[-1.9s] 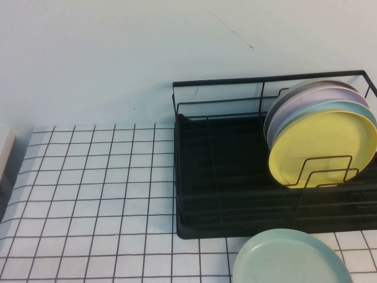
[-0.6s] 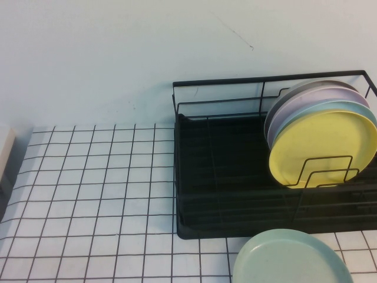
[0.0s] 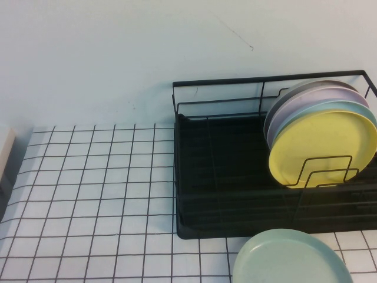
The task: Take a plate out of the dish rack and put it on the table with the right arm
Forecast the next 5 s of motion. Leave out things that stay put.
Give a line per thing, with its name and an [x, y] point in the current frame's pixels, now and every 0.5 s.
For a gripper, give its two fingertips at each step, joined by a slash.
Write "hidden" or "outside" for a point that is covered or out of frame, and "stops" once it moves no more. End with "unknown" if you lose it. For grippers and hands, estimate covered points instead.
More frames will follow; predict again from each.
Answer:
yellow plate: [323, 149] [323, 149] [323, 149] [322, 149] [322, 148] [327, 134] [303, 147] [290, 220] [303, 271] [296, 279] [293, 282]
right gripper: outside outside outside [340, 130]/[343, 109] [337, 126]/[339, 123] [356, 115]/[358, 116] [349, 132]/[350, 137] [331, 208]/[332, 213] [339, 255]/[340, 262] [360, 240]/[364, 258] outside

